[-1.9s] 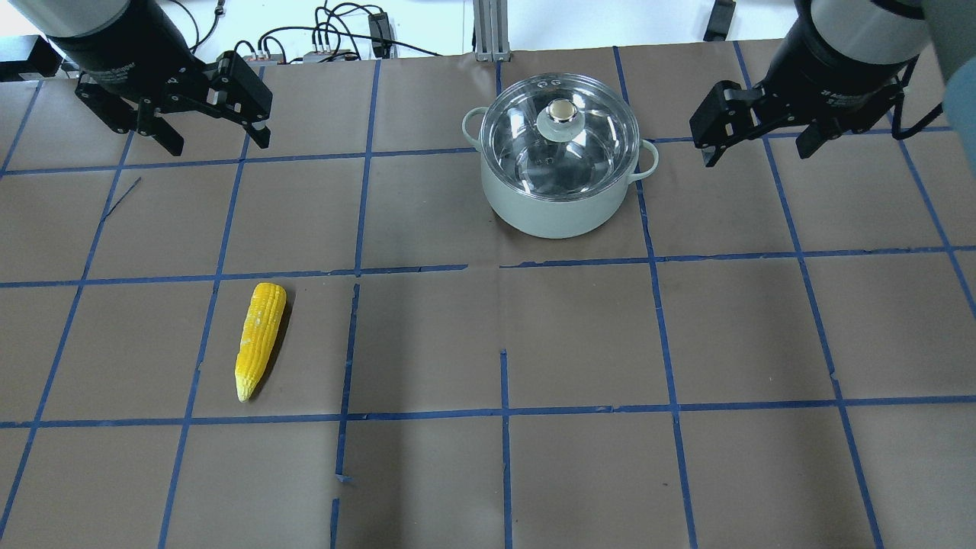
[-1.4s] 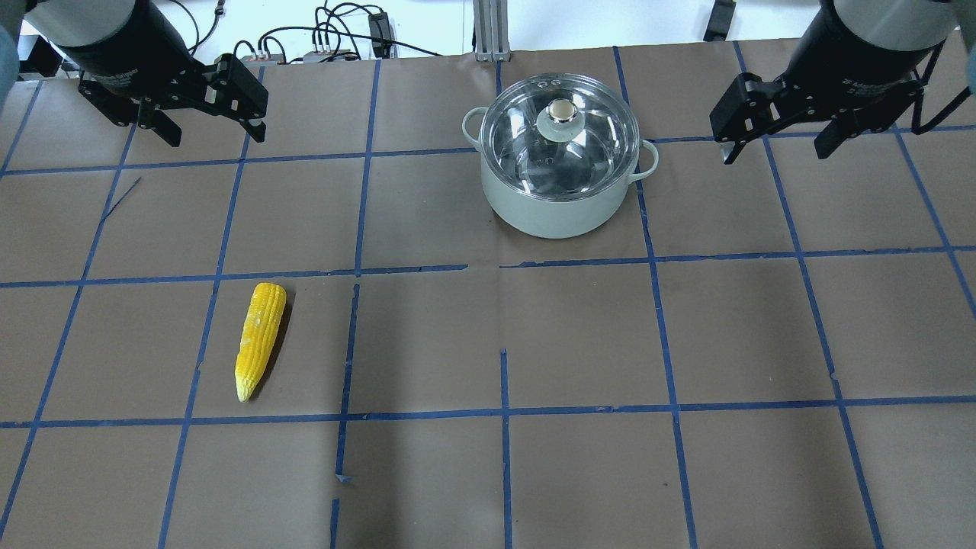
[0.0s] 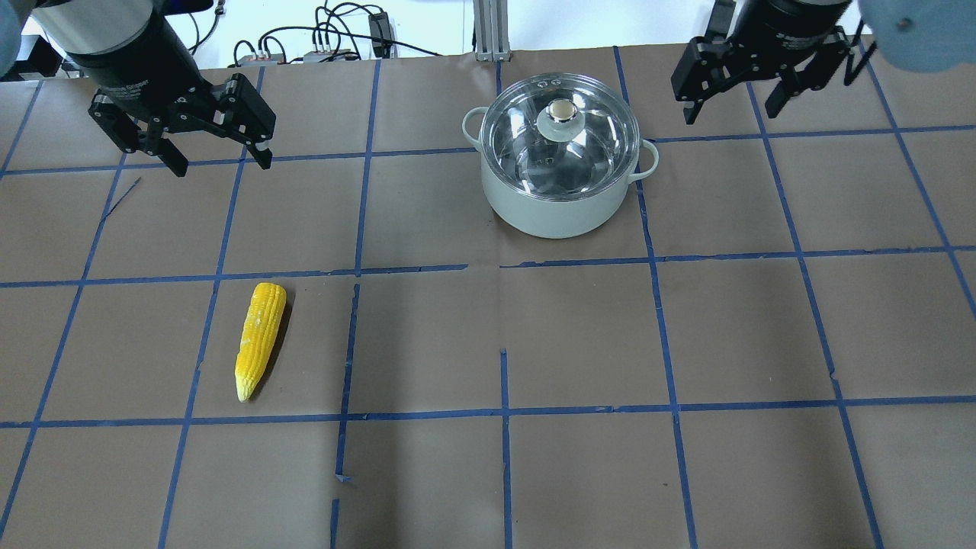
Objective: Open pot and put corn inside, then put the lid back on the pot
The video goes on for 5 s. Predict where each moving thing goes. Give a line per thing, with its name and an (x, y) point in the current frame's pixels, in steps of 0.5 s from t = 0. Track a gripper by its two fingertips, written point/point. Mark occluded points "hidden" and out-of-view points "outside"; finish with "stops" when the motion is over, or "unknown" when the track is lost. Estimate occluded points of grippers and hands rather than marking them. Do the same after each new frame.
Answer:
glass pot lid: (560, 136) (560, 136) (560, 136) (560, 136) (560, 136) (560, 136) (560, 136) (559, 136) (559, 136) (603, 132) (648, 128)
robot's left gripper: (187, 170)/(265, 163) (192, 174)/(268, 168) (191, 174)/(267, 168) (188, 171)/(264, 165) (186, 168)/(262, 162) (188, 171)/(264, 165) (189, 170)/(265, 164) (190, 168)/(264, 163) (188, 174)/(261, 171) (192, 220)/(255, 218) (226, 275)/(281, 275)
robot's right gripper: (682, 121)/(755, 116) (614, 88)/(679, 87) (582, 88)/(642, 92) (555, 93)/(612, 99) (542, 104)/(598, 109) (530, 114)/(584, 117) (532, 119)/(580, 120) (539, 121)/(573, 121) (541, 119)/(572, 119) (547, 109)/(580, 109) (601, 97)/(639, 94)

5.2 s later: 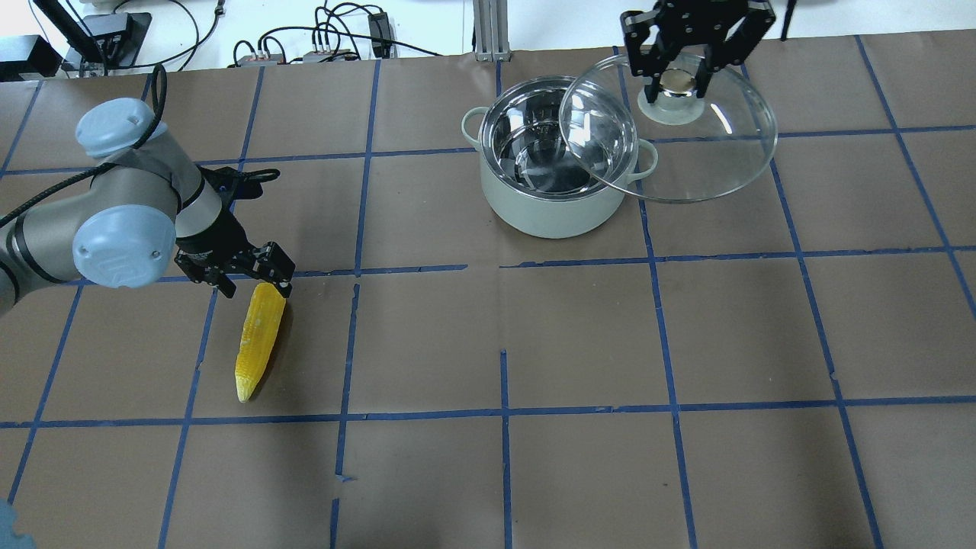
yellow corn cob: (259, 339) (260, 341) (260, 343) (262, 321) (296, 257) (385, 172) (472, 127) (510, 120) (519, 128) (532, 141) (554, 149)
glass pot lid: (668, 127) (707, 167) (747, 208) (762, 221) (760, 214) stops
robot's left gripper: (231, 288)/(284, 287) (240, 303)/(288, 302) (251, 314)/(288, 313) (249, 297)/(272, 298) (278, 223)/(302, 223) (377, 134)/(395, 135) (468, 79)/(484, 79) (501, 88)/(517, 87) (501, 98)/(524, 97) (477, 117)/(531, 116) (451, 108)/(509, 104)
robot's right gripper: (648, 103)/(690, 99) (718, 156)/(767, 154) (738, 192)/(788, 190) (740, 192)/(792, 189) (738, 186)/(791, 182) stops

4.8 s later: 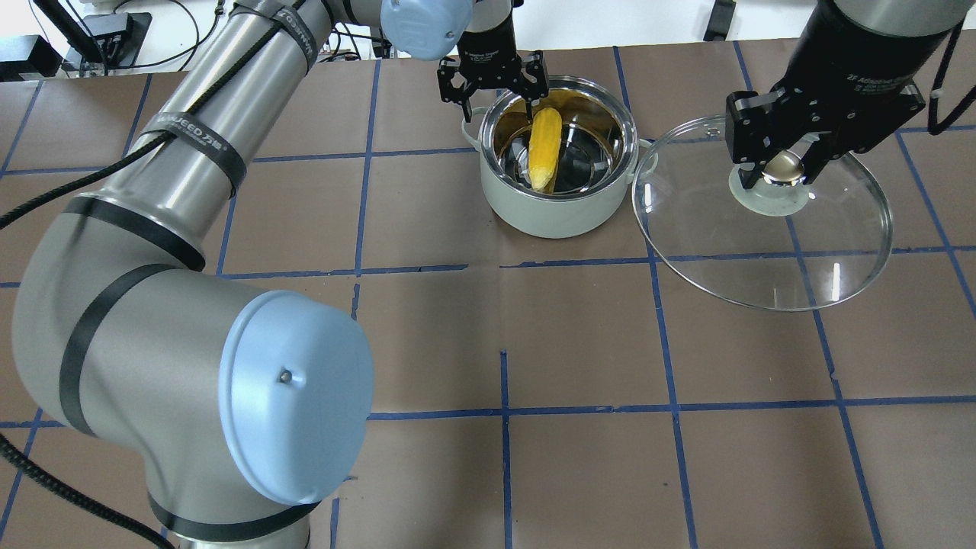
yellow corn cob: (544, 148) (567, 150) stops
glass pot lid: (762, 212) (759, 205) (727, 180) (655, 143) (603, 111) (586, 112) (575, 119) (563, 126) (564, 128) stops
robot's left gripper: (466, 114)/(521, 111) (406, 97)/(467, 89) (312, 119)/(383, 112) (216, 168)/(299, 159) (224, 173)/(304, 165) (206, 166)/(287, 156) (204, 173)/(284, 168) (207, 187)/(287, 180) stops
robot's right gripper: (739, 185)/(790, 181) (740, 180)/(791, 176) (704, 155)/(750, 153) (633, 119)/(675, 118) (581, 87)/(619, 85) (553, 79)/(587, 77) (549, 89)/(581, 86) (544, 109)/(576, 107) stops

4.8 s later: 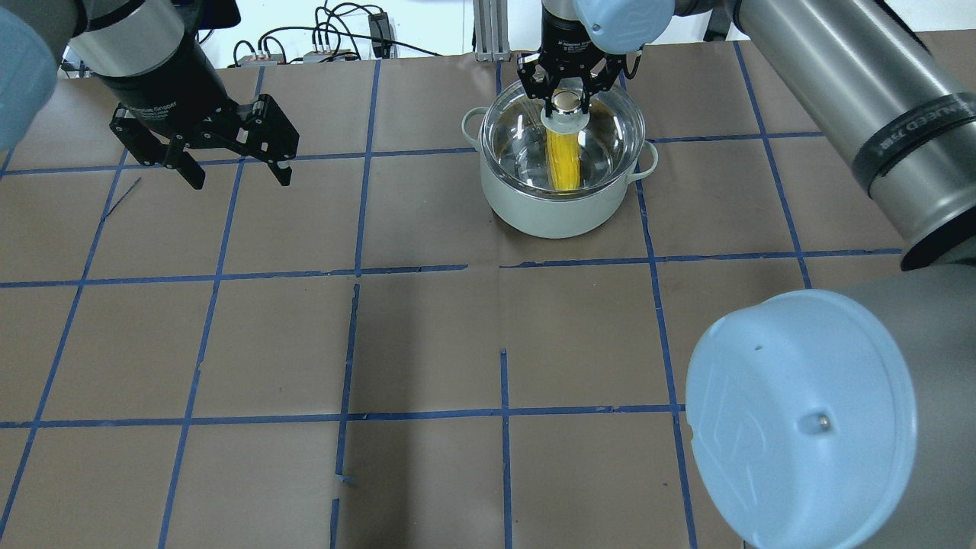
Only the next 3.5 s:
robot's right gripper: (546, 116)/(578, 113) (545, 117)/(576, 115) (540, 114)/(582, 110) (540, 95)/(600, 90) (614, 36)/(685, 30) (695, 59)/(781, 51) (735, 117)/(830, 108) (734, 144)/(830, 135)

